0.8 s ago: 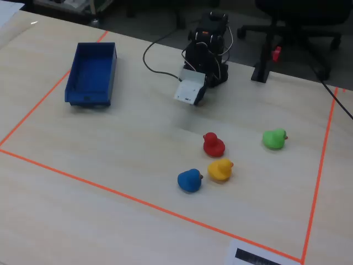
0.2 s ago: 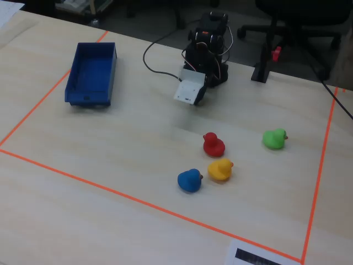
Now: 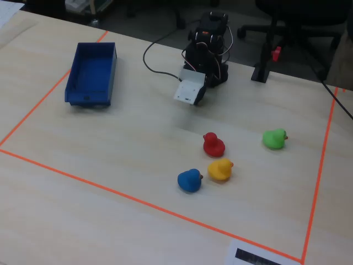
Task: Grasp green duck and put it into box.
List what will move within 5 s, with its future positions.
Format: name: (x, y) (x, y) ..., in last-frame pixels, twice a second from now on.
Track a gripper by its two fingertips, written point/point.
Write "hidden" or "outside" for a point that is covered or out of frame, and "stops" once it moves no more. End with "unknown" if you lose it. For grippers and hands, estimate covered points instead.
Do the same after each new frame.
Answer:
gripper: (192, 106)/(192, 106) (192, 106)/(192, 106) (192, 106)/(192, 106) (192, 106)/(192, 106) (192, 106)/(192, 106) (216, 97)/(218, 97) (267, 103)/(278, 99) (273, 122)/(287, 116) (274, 133)/(291, 125) (276, 137)/(293, 129) (270, 144)/(287, 137)

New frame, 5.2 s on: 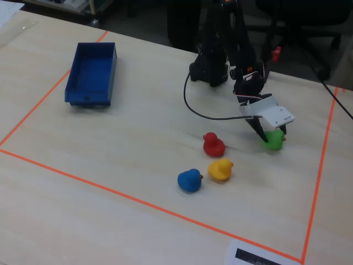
green rubber duck: (274, 140) (265, 139) (207, 108) (162, 93) (118, 79) (83, 68) (90, 75) (93, 78) stops
gripper: (269, 144)/(284, 138) (268, 141)/(271, 140) (208, 110)/(212, 110) (83, 61)/(84, 63) (79, 56)/(78, 58) (81, 67)/(80, 69) (85, 69)/(84, 74) (74, 51)/(72, 55) (172, 84)/(172, 84) (190, 106)/(190, 106) (191, 105)/(191, 105)

